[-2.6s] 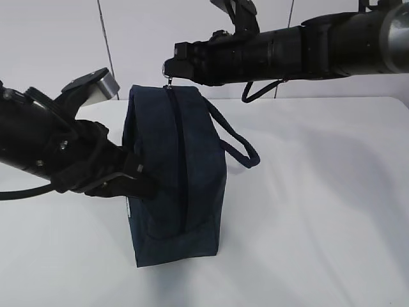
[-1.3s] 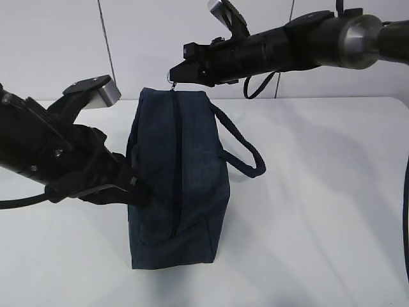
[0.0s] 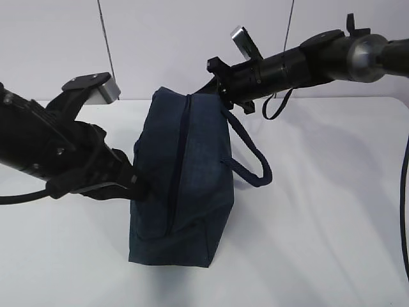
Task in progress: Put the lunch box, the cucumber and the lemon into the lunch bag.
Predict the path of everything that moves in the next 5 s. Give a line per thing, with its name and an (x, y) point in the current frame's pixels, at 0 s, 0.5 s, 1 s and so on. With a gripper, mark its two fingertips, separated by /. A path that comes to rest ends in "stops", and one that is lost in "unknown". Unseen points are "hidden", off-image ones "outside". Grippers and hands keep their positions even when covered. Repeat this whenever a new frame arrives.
dark blue lunch bag: (182, 178) (174, 164) (155, 154) (136, 151) (133, 151) (118, 154) (93, 162) (84, 165) stops
robot's left gripper: (150, 196)/(151, 196) (140, 154)/(141, 154) (103, 121)/(104, 121) (84, 121)/(95, 123) (58, 99)/(89, 115) (45, 81)/(73, 110) (68, 135)/(75, 177) (63, 150)/(64, 166) (61, 155)/(61, 155) stops
robot's right gripper: (196, 104)/(196, 104) (204, 124)/(204, 124) (204, 117)/(204, 117) (181, 127)/(181, 127) (187, 131)/(187, 131) (166, 131)/(166, 131) (139, 135)/(139, 135) (137, 130)/(137, 130) (158, 126)/(158, 126) (168, 124)/(168, 124) (167, 123)/(167, 123)

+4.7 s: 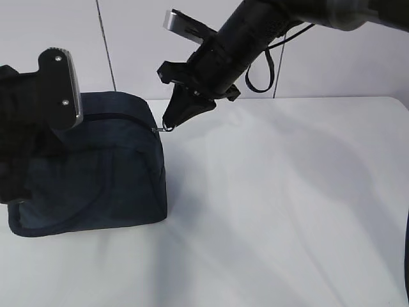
robot's left gripper: (60, 152)/(60, 152) (61, 152)/(61, 152) (59, 154)/(59, 154) (59, 154)/(59, 154) (58, 154)/(58, 154) (58, 154)/(58, 154) (55, 151)/(55, 151) (54, 151)/(54, 151) (56, 152)/(56, 152) (58, 150)/(60, 159) (44, 116)/(56, 144)
robot's right gripper: (168, 124)/(168, 124) (167, 123)/(167, 123) (180, 124)/(180, 124) (182, 138)/(182, 138) (184, 160)/(184, 160) (182, 160)/(182, 160) (169, 135)/(181, 136) (187, 129)/(196, 124) (194, 173)/(200, 166) (198, 169)/(203, 161) (197, 169)/(203, 162)

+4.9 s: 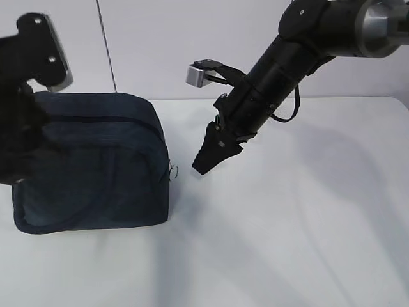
robot's left gripper: (49, 125)/(58, 153) (14, 95)/(34, 116) outside outside outside stops
robot's right gripper: (197, 169)/(203, 162) (213, 161)/(219, 153) (241, 107)/(249, 97) (274, 45)/(286, 35) (323, 96)/(338, 83) (385, 128)/(402, 111) outside outside stops

